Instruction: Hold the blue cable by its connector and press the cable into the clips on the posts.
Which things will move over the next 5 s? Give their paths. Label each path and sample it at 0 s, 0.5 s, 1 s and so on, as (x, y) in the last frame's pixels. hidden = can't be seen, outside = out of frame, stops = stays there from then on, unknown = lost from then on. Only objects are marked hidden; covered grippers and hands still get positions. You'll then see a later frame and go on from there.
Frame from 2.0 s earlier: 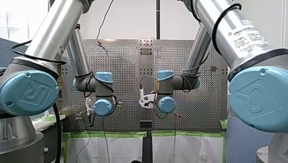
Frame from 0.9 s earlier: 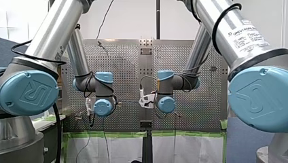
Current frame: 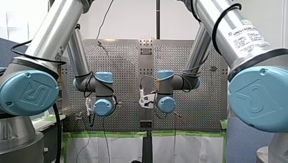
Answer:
robot's right gripper: (153, 97) (153, 97) (153, 97) (153, 97) (153, 97) (153, 97) (153, 97) (153, 97) (151, 108) (152, 116) (152, 116)

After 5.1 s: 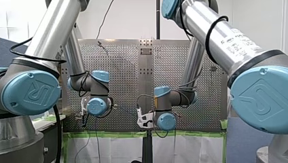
blue cable: (99, 131) (101, 127) (102, 119) (103, 110) (104, 102) (102, 99) (100, 96) (100, 95) (98, 95) stops
robot's left gripper: (110, 102) (111, 96) (109, 83) (110, 68) (106, 56) (102, 50) (97, 49) (93, 42) (92, 44) (90, 43) (88, 45)
robot's right gripper: (152, 116) (150, 107) (143, 88) (140, 65) (141, 49) (137, 54) (134, 45) (131, 48) (130, 44) (127, 44) (128, 42)

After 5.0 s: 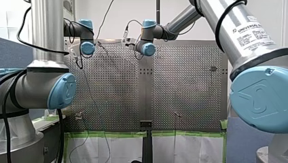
robot's left gripper: (88, 45) (89, 45) (88, 47) (89, 51) (87, 49) (88, 49) (88, 50) (91, 50) (92, 50) (93, 43) (94, 42)
robot's right gripper: (128, 42) (128, 41) (131, 42) (136, 44) (139, 45) (140, 45) (140, 46) stops

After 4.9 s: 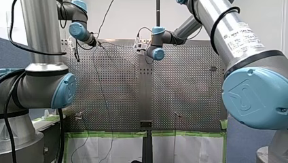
robot's left gripper: (93, 42) (96, 41) (98, 43) (98, 43) (98, 43) (99, 42) (106, 41) (108, 40) (110, 44) (112, 44) (111, 49)

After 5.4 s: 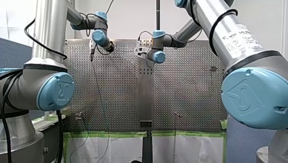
blue cable: (101, 94) (101, 94) (100, 95) (101, 95) (102, 96) (99, 97) (98, 98) (101, 99) (103, 98) (106, 99) (108, 98)
robot's left gripper: (112, 49) (113, 48) (113, 51) (118, 56) (126, 63) (126, 76) (127, 93) (131, 104) (138, 108) (145, 111) (153, 118)
robot's right gripper: (140, 51) (140, 51) (143, 56) (147, 67) (150, 75) (152, 80) (157, 92) (163, 110) (169, 122) (174, 125) (179, 124)

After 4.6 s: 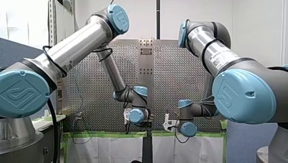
blue cable: (106, 99) (109, 98) (112, 98) (115, 97) (118, 97) (119, 97) (121, 97) stops
robot's left gripper: (148, 113) (153, 120) (156, 127) (163, 124) (168, 118) (169, 126) (173, 119) (174, 117) (173, 123) (172, 123) (172, 118)
robot's right gripper: (175, 125) (180, 124) (185, 125) (194, 122) (199, 119) (199, 118) (203, 116) (204, 115) stops

